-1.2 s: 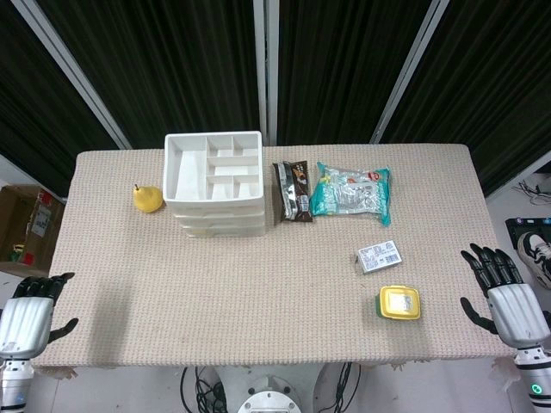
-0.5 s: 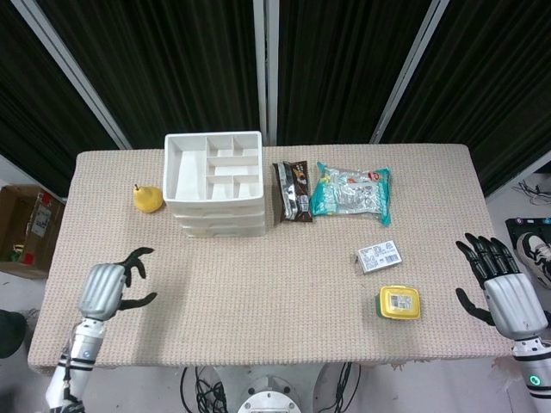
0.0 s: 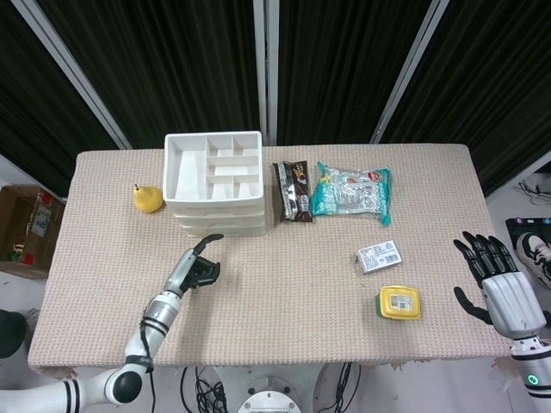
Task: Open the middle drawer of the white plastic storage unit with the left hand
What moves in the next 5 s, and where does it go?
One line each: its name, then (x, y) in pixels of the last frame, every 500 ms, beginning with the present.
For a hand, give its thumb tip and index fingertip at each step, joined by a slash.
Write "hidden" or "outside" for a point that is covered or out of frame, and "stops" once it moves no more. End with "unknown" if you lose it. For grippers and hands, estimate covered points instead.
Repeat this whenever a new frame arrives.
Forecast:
translucent plastic drawer: (220, 205) (220, 205) (220, 205) (220, 205) (220, 206) (220, 210) (220, 212) (220, 212) (220, 212) (221, 221) (223, 236)
green batteries: hidden hidden hidden hidden hidden hidden hidden hidden hidden (188, 230) (190, 242)
left robot hand: (219, 264)/(222, 236) (229, 253)/(229, 226) (232, 247)/(232, 224) (232, 241)/(234, 223) (230, 240)/(234, 224) (229, 248)/(232, 231) (218, 260)/(219, 234) (203, 254)/(207, 228) (197, 248)/(205, 226) (201, 257)/(210, 240) (204, 272)/(214, 253)

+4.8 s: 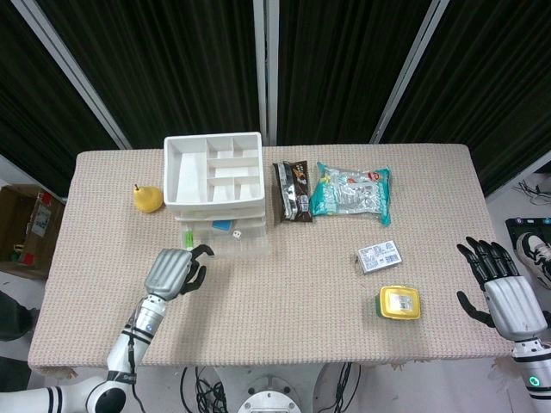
small white die: (237, 234) (238, 242) (238, 242) (238, 242) (238, 242) (238, 242) (238, 242) (231, 242) (221, 244) hidden hidden
left robot hand: (204, 268)/(213, 254) (203, 279)/(215, 251) (206, 259)/(213, 236) (224, 254)/(235, 230) (232, 253)/(244, 232) (235, 250)/(244, 235) (236, 247)/(243, 236) (229, 247)/(234, 238) (214, 267)/(220, 256) (217, 301)/(226, 289) (216, 303)/(225, 284)

